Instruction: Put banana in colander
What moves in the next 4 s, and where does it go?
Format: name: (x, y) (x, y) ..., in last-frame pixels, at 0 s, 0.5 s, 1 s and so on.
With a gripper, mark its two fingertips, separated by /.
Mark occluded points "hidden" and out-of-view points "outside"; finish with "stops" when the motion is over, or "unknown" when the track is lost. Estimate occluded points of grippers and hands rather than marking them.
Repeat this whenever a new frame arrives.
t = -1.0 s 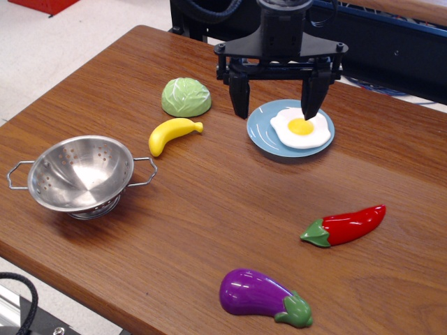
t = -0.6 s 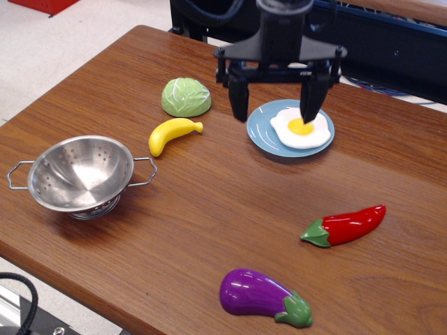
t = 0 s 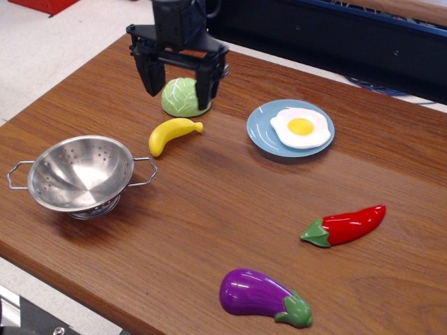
yellow toy banana: (172, 133) (172, 133) (172, 133) (175, 134) (182, 137) (182, 128) (126, 149) (103, 171) (89, 184)
black robot gripper: (154, 95)/(203, 109) (149, 104)/(191, 125) (152, 116)/(194, 137) (149, 136)/(190, 155) (161, 146)/(184, 154) (160, 136)/(185, 145) (100, 151)/(123, 167) (75, 151)/(107, 170) (61, 148)/(104, 166)

